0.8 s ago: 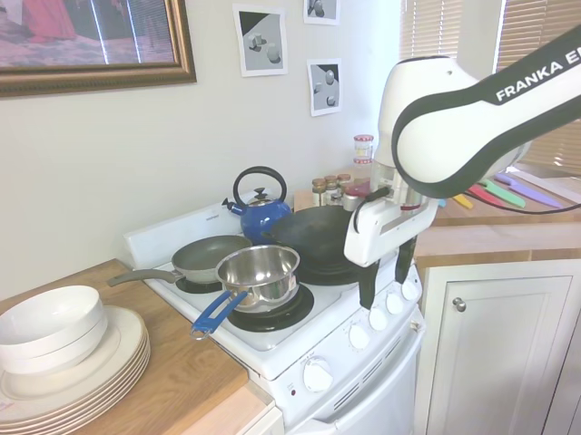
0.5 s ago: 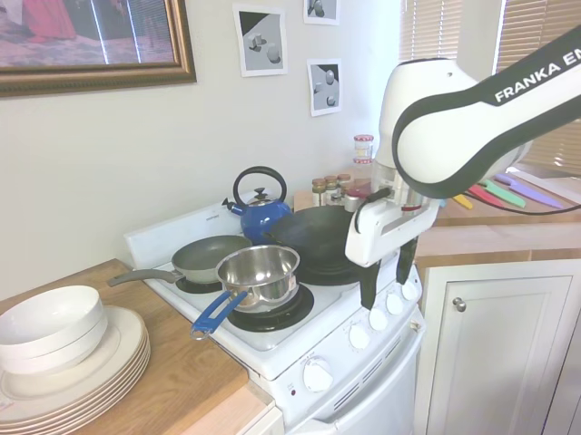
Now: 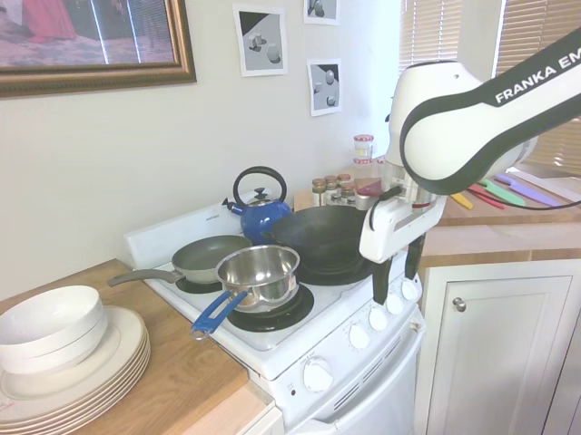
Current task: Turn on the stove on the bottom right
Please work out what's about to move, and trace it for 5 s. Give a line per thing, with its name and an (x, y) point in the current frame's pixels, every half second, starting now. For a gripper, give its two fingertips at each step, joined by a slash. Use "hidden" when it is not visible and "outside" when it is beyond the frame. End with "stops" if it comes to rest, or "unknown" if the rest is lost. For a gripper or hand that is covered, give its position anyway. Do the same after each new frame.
gripper: (406, 277)/(381, 296) (421, 283)/(399, 302) (427, 285)/(408, 300) (429, 285)/(422, 292) (432, 289)/(431, 289) (437, 289)/(437, 289) (433, 289)/(433, 289) (426, 286)/(426, 286) (418, 283)/(418, 283) (418, 276)/(418, 276) (416, 281)/(416, 281)

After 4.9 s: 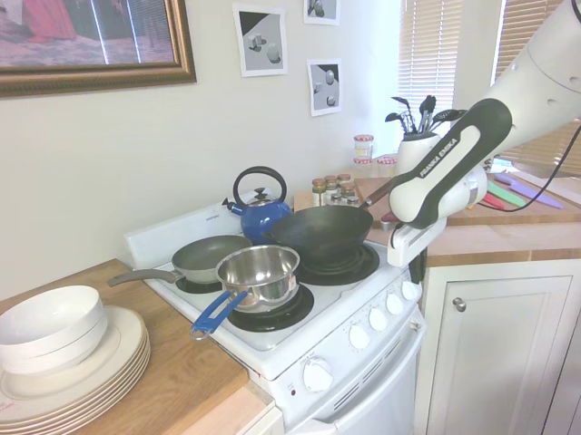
gripper: (416, 280)/(416, 280) (415, 284)/(415, 284) (413, 284)/(413, 284) (409, 284)/(409, 284) (405, 295)/(405, 295) (409, 302)/(409, 302) (412, 307)/(412, 307) (408, 305)/(408, 305) (413, 296)/(413, 296) (417, 290)/(417, 290) (415, 281)/(409, 287)

